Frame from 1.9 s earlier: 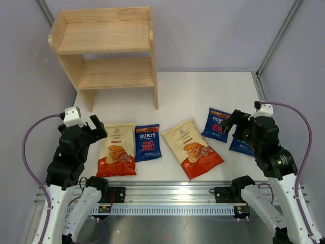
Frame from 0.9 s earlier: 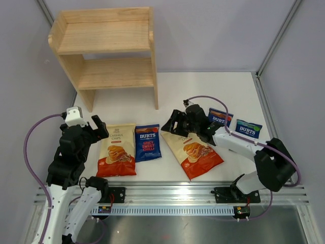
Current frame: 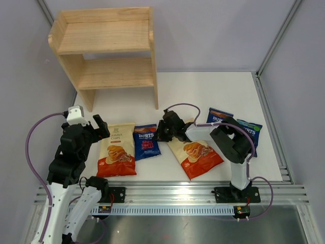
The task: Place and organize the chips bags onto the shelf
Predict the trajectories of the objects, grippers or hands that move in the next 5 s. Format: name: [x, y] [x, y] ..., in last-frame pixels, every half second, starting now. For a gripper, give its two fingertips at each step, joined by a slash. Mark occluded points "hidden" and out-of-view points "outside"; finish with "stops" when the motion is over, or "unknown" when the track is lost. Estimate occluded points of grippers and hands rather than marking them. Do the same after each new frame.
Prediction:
blue Burts spicy sweet chilli bag: [146, 142] [149, 138] [158, 111] [159, 97] [152, 99] [149, 103] [151, 103] [157, 104] [161, 107] [160, 98] [137, 78]
robot's left gripper: [86, 128]/[106, 123] [89, 128]/[109, 123] [126, 127]/[138, 124] [145, 121]/[149, 121] [147, 112]/[149, 114] [142, 109]/[142, 110] [142, 109]/[143, 110] [153, 109]/[152, 110] [152, 112]/[152, 113] [149, 111]/[149, 114] [144, 107]/[144, 107]
robot's right gripper: [153, 139]/[156, 139] [156, 133]/[156, 133] [163, 108]/[164, 108] [168, 97]/[168, 97] [161, 98]/[161, 98] [156, 104]/[156, 104] [163, 100]/[167, 105] [157, 110]/[158, 108] [162, 113]/[162, 113] [162, 103]/[163, 103] [160, 102]/[162, 102]

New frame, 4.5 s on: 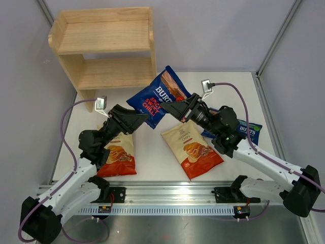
blue Burts spicy sweet chilli bag: [160, 98] [135, 76] [111, 55] [87, 35] [83, 34] [79, 33] [76, 33] stops
robot's left gripper: [149, 111]/[149, 114] [143, 106]/[144, 107] [110, 73]/[111, 72] [84, 46]/[85, 43] [77, 41]/[77, 38] [74, 46]/[73, 38] [66, 56]/[68, 35] [59, 64]/[67, 43] [93, 113]/[107, 104] [106, 131]/[122, 126] [105, 130]/[121, 126]
robot's right gripper: [162, 103]/[162, 103] [160, 101]/[163, 101] [180, 94]/[190, 96] [190, 98]/[200, 100] [197, 103]/[207, 105] [200, 103]/[210, 105] [193, 103]/[205, 105] [189, 98]/[205, 102] [225, 113]/[236, 123] [224, 120]/[230, 126] [226, 124]/[226, 125]

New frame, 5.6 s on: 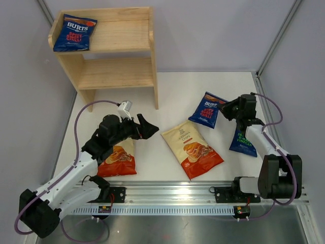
blue Burts spicy sweet chilli bag: [208, 110] [186, 105] [168, 104] [159, 106] [151, 108] [152, 108] [161, 119] [163, 115] [164, 109] [152, 96] [132, 76]
robot's left gripper: [146, 127]/[158, 128] [154, 119]/[162, 118] [153, 111]/[159, 111] [150, 110]/[153, 109] [144, 109]/[144, 109] [143, 109]/[143, 109] [149, 121]/[149, 121] [153, 116]/[152, 126] [156, 114]/[156, 116] [154, 113]/[154, 113] [131, 89]/[131, 89]
robot's right gripper: [218, 106]/[219, 107] [198, 104]/[198, 104] [181, 103]/[181, 103] [171, 102]/[171, 102] [169, 96]/[169, 105] [174, 103]/[174, 107] [179, 113]/[175, 114] [182, 109]/[182, 109] [181, 106]/[181, 106] [183, 104]/[186, 101] [195, 100]/[204, 97]

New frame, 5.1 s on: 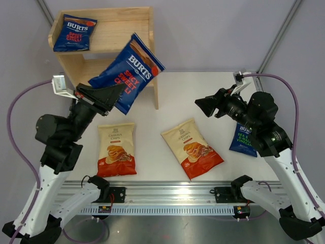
blue Burts spicy sweet chilli bag: [129, 73] [97, 16] [101, 24] [105, 31] [106, 33] [105, 34] [103, 33] stops
robot's left gripper: [124, 82]/[124, 82] [92, 20]/[92, 20] [103, 25]/[103, 25] [104, 39]/[105, 32] [102, 45]/[106, 36] [105, 45]/[105, 45] [102, 43]/[102, 42] [102, 41]/[104, 36] [94, 52]/[100, 31] [100, 74]/[112, 61] [125, 127]/[138, 127]
robot's right gripper: [197, 100]/[206, 97] [201, 100]/[210, 97] [204, 101]/[213, 98] [205, 100]/[214, 99] [206, 101]/[215, 99] [207, 102]/[217, 100] [209, 102]/[218, 101] [208, 103]/[217, 102] [195, 103]/[210, 102] [223, 106]/[239, 115] [260, 124]/[267, 140]

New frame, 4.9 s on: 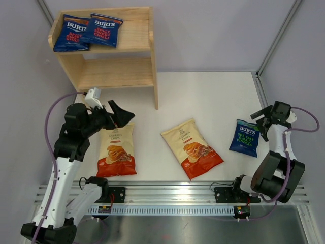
blue Burts salt and vinegar bag: [246, 138] [246, 138] [243, 138] [232, 133] [211, 111] [176, 110] [160, 112] [155, 114] [165, 114] [174, 120] [177, 122]
robot's left gripper: [121, 116]/[134, 114] [126, 134]/[139, 137] [126, 134]/[139, 139] [125, 134]/[139, 137] [138, 132]/[148, 135] [147, 126]/[154, 132] [154, 120]/[161, 130] [160, 125]/[161, 128] [170, 124]/[170, 127] [175, 132]/[174, 134] [176, 134]/[175, 136]
robot's right gripper: [254, 119]/[263, 135] [255, 125]/[262, 140] [252, 133]/[252, 134] [239, 123]/[239, 123] [219, 98]/[219, 98] [182, 95]/[182, 95] [164, 99]/[164, 99] [165, 101]/[165, 103] [177, 102]/[183, 98] [181, 121]/[187, 108] [180, 117]/[182, 114]

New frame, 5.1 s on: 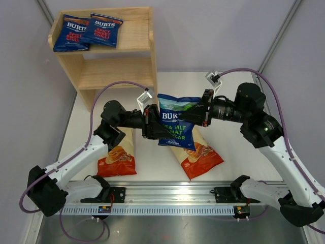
blue Burts salt and vinegar bag: [178, 122] [179, 105] [172, 85] [154, 88] [146, 90] [141, 85] [119, 53] [117, 25] [130, 24] [133, 24] [133, 27]
robot's left gripper: [176, 133]/[175, 136] [157, 113]/[160, 126] [148, 110]/[147, 123] [143, 103]/[140, 119] [141, 103]/[141, 110] [140, 102]/[140, 105] [111, 57]/[113, 56] [118, 30]/[121, 27] [130, 30]/[132, 27] [134, 31]/[137, 28] [129, 35]/[138, 26]
robot's right gripper: [180, 116]/[180, 115] [182, 100]/[182, 100] [179, 78]/[179, 78] [163, 84]/[163, 84] [155, 88]/[155, 88] [163, 89]/[165, 85] [200, 88]/[208, 89] [220, 99]/[227, 101] [231, 104]/[236, 107] [225, 106]/[231, 110] [225, 106]/[231, 110]

